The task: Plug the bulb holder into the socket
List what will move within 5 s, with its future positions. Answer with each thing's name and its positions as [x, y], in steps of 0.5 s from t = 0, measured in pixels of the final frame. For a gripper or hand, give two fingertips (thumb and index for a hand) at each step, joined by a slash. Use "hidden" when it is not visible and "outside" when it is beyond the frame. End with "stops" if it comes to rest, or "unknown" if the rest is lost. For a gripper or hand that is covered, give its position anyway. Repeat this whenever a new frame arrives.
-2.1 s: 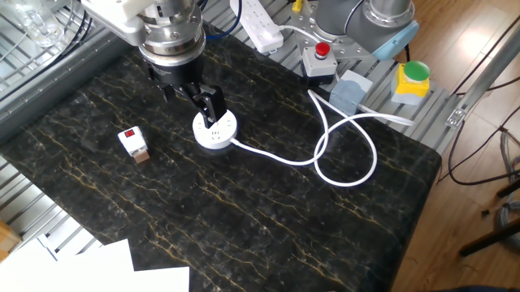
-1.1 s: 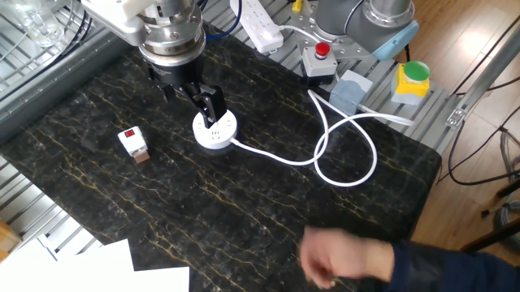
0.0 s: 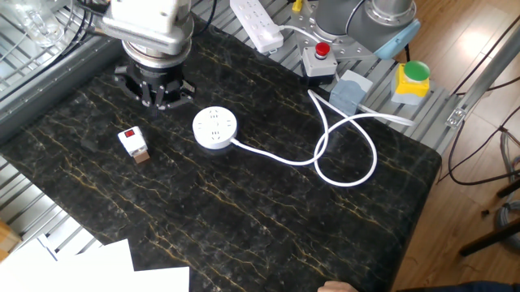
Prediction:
black two-finger gripper: [151, 114]/[157, 117] [149, 124]/[154, 124] [148, 121]/[153, 121] [148, 121]/[153, 121] [147, 121]/[152, 121] [145, 115]/[150, 115] [143, 107]/[148, 107] [140, 104]/[149, 103] [129, 113]/[156, 107] [115, 127]/[152, 117] [115, 137]/[152, 126]

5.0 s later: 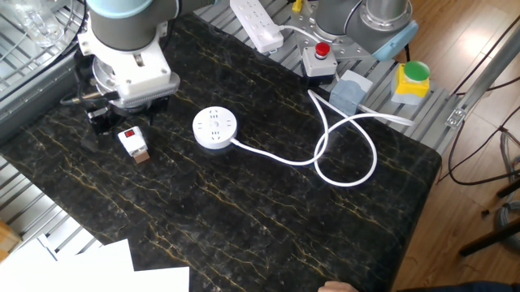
black two-finger gripper: [115, 137]/[152, 126] [119, 135]/[158, 122] [116, 137]/[154, 124] [113, 142]/[151, 130] [113, 146]/[151, 134] [115, 148]/[153, 136] [116, 148]/[154, 136] [117, 149]/[154, 137] [120, 149]/[151, 139] [124, 147]/[145, 140] [120, 145]/[142, 139]

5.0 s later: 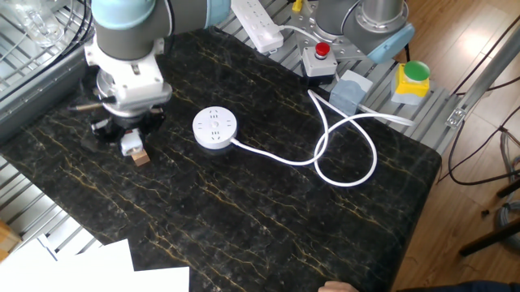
white bulb holder with red switch: [131, 141] [153, 121] [191, 116] [193, 123] [169, 132] [167, 139] [187, 142] [193, 141] [189, 125] [191, 132] [183, 153]
round white power socket with cord: [214, 128] [214, 128] [232, 155] [259, 245] [185, 209] [192, 218] [211, 249] [160, 238] [184, 242] [217, 230] [225, 197]
black two-finger gripper: [120, 145]/[142, 139] [140, 122]/[164, 120] [180, 114]/[203, 120] [184, 119]/[205, 128] [159, 127]/[180, 138] [158, 134]/[178, 146] [178, 137]/[198, 148] [183, 135]/[204, 146] [178, 122]/[201, 129] [180, 128]/[203, 137] [174, 147]/[194, 160]
human hand: outside [299, 243]/[288, 223] [314, 213]/[308, 198] [339, 283]/[334, 274] [268, 260]/[261, 254] [281, 268]/[273, 263] [308, 281]/[304, 278] [267, 244]/[261, 239] [294, 246]/[287, 240] [323, 220]/[318, 210] [331, 209]/[325, 198]

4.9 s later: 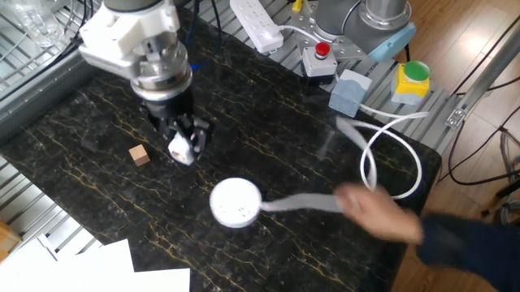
white bulb holder with red switch: [183, 148] [184, 175] [180, 182] [188, 172] [195, 162] [196, 161] [189, 158] [186, 150] [193, 150] [194, 153] [193, 155]
round white power socket with cord: [236, 202] [184, 176] [188, 175] [194, 178] [199, 180] [199, 178] [197, 177] stops
black two-finger gripper: [174, 142]/[194, 154] [175, 169]/[195, 182] [171, 175]/[191, 190] [177, 168]/[199, 177] [183, 160]/[208, 165] [183, 165]/[209, 161] [177, 158]/[202, 160] [176, 147]/[197, 157] [184, 145]/[202, 158] [187, 148]/[203, 162] [186, 150]/[202, 164]
human hand: [343, 210]/[336, 198] [282, 205]/[280, 198] [284, 213]/[277, 207] [290, 215]/[283, 207] [295, 216]/[289, 208] [297, 172]/[291, 167] [288, 159]/[279, 155] [284, 161]/[274, 157] stops

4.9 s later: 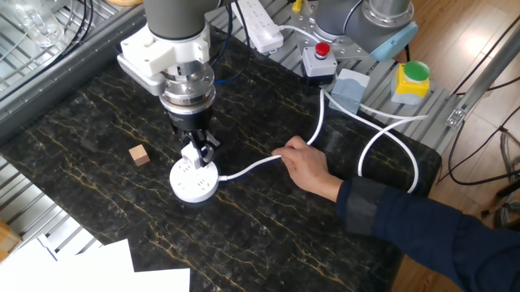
black two-finger gripper: [186, 150]/[202, 164] [185, 151]/[201, 165] [185, 151]/[201, 165] [184, 152]/[201, 165] [184, 152]/[200, 166] [184, 153]/[200, 167] [184, 154]/[200, 168] [182, 152]/[199, 166] [180, 153]/[197, 168] [179, 156]/[196, 171] [175, 156]/[193, 171]

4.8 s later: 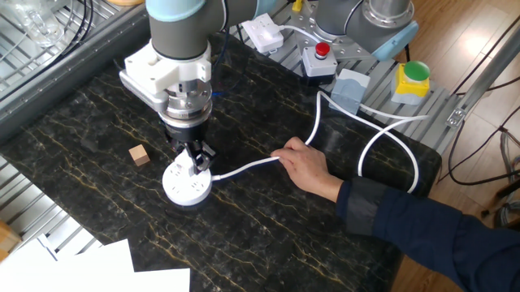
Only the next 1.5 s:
black two-finger gripper: [180, 157]/[197, 172] [169, 154]/[188, 171] [158, 152]/[178, 169] [151, 150]/[173, 169]

